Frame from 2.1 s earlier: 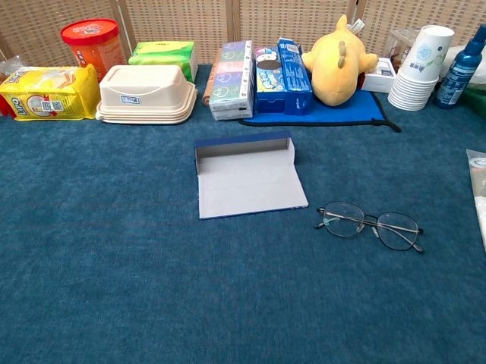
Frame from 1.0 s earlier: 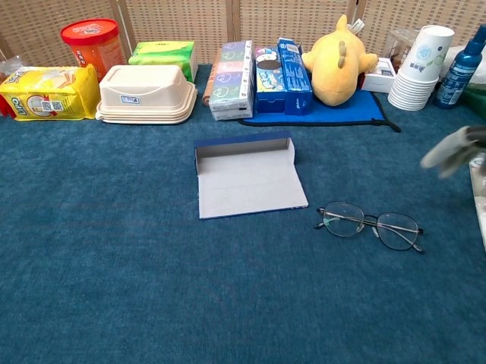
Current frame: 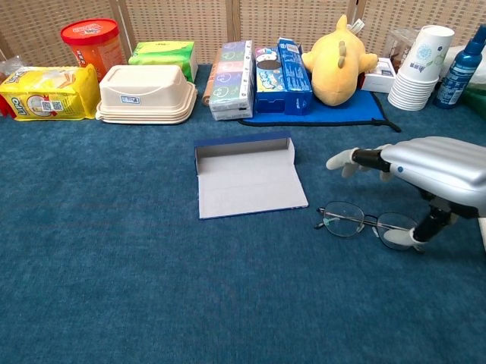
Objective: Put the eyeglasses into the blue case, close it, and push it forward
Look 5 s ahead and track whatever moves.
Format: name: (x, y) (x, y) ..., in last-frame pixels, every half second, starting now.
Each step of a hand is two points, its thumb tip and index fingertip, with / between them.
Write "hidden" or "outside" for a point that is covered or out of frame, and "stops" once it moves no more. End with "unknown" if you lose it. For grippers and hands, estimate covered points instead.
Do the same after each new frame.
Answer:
thin-framed eyeglasses: (370, 226) (370, 226) (370, 226) (368, 222) (361, 210) (339, 207) (276, 198) (260, 186) (252, 173) (245, 177) (245, 177)
five-fingered robot hand: (384, 236)/(327, 166) (369, 240)/(321, 179) (360, 238)/(317, 184) (360, 226)/(333, 194) (355, 214)/(347, 208) (334, 212)/(330, 210) (276, 203)/(270, 200) (260, 189)/(254, 184) (251, 177)/(245, 172) (244, 174)/(211, 149) (245, 177)/(195, 124)

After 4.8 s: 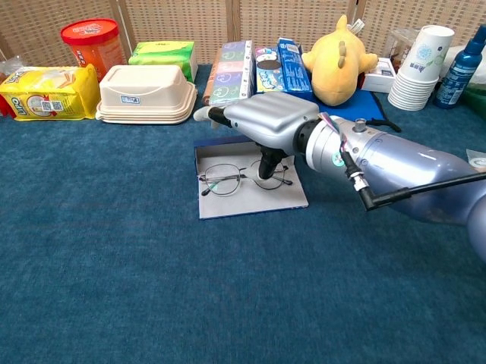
thin-framed eyeglasses: (245, 177) (245, 177) (248, 171) (249, 160) (249, 155) (249, 155) (249, 155) (254, 165) (284, 185) (296, 204) (296, 218)
blue glasses case: (248, 176) (248, 176) (248, 176) (249, 175) (250, 175) (250, 175) (250, 175) (260, 187) (285, 209) (300, 230) (305, 246)
five-fingered robot hand: (245, 172)/(194, 118) (247, 183)/(197, 132) (251, 177)/(206, 129) (254, 162)/(210, 114) (256, 161)/(211, 113) (256, 168)/(212, 124) (219, 154)/(207, 126) (209, 159)/(212, 152) (243, 172)/(244, 164) (252, 191)/(251, 183) (243, 212)/(241, 202)

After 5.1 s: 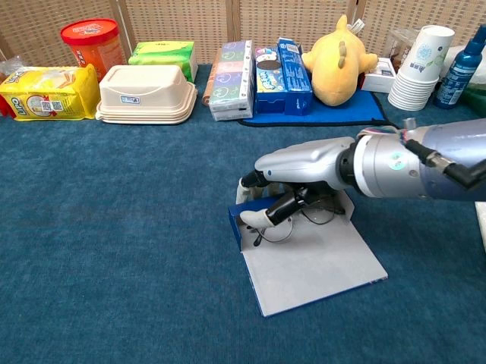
thin-framed eyeglasses: (296, 221) (325, 246) (338, 256) (352, 267) (362, 278) (367, 282) (370, 283) (374, 288) (376, 292) stops
blue glasses case: (305, 249) (336, 282) (352, 293) (368, 304) (380, 311) (385, 312) (386, 312) (385, 315) (382, 317) stops
five-fingered robot hand: (241, 216)/(238, 206) (270, 236)/(265, 227) (286, 241)/(278, 235) (308, 247)/(298, 241) (318, 257)/(307, 250) (337, 255)/(325, 249) (366, 249)/(353, 244) (381, 253)/(366, 248) (382, 253)/(361, 242) (373, 240)/(341, 215) (412, 279)/(347, 193)

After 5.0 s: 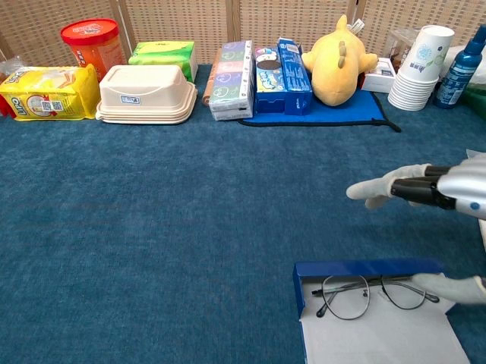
five-fingered robot hand: (412, 279)/(347, 193) (472, 315)/(386, 206) (484, 341)/(426, 235) (484, 361)/(458, 271) (484, 362)/(467, 291) (484, 362)/(471, 301) (484, 362)/(470, 306) (484, 362)/(468, 307) (484, 362)/(458, 297) (484, 362)/(450, 291) (484, 362)/(432, 297)

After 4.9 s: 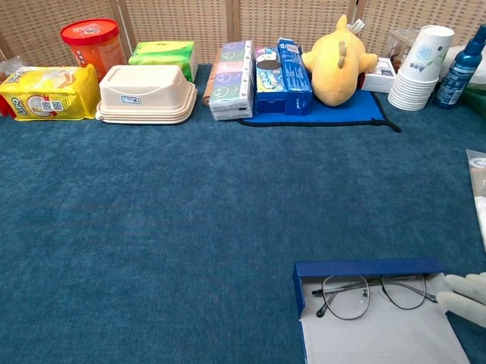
thin-framed eyeglasses: (375, 294) (375, 294) (375, 294) (374, 293) (373, 293) (372, 292) (360, 285) (345, 277) (328, 271) hidden hidden
blue glasses case: (380, 318) (380, 318) (380, 318) (380, 318) (380, 315) (378, 306) (371, 304) (355, 287) (335, 271) (331, 273) (327, 268)
five-fingered robot hand: (484, 362)/(437, 297) (478, 362)/(415, 298) (463, 362)/(404, 290) (456, 362)/(402, 285) (446, 362)/(401, 271) (437, 354)/(422, 328) (432, 352)/(429, 341) (409, 321)/(410, 313) (381, 291)/(375, 280) (360, 279)/(318, 231) (341, 265)/(298, 219)

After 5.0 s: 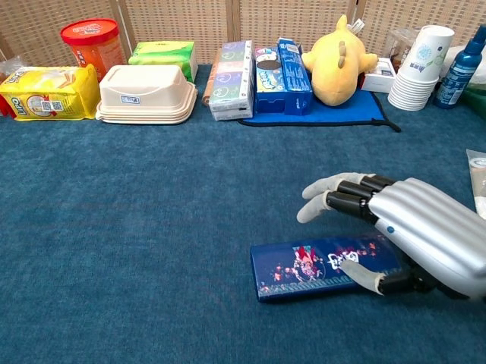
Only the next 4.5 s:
blue glasses case: (327, 268) (319, 263) (317, 261) (317, 261) (315, 264) (310, 217) (315, 185) (319, 177) stops
five-fingered robot hand: (341, 265)/(298, 219) (334, 257)/(290, 206) (343, 264)/(281, 190) (355, 287)/(281, 214) (335, 283)/(275, 238) (325, 234)/(275, 190) (325, 199)/(282, 163) (351, 162)/(308, 121) (438, 151)/(411, 103) outside

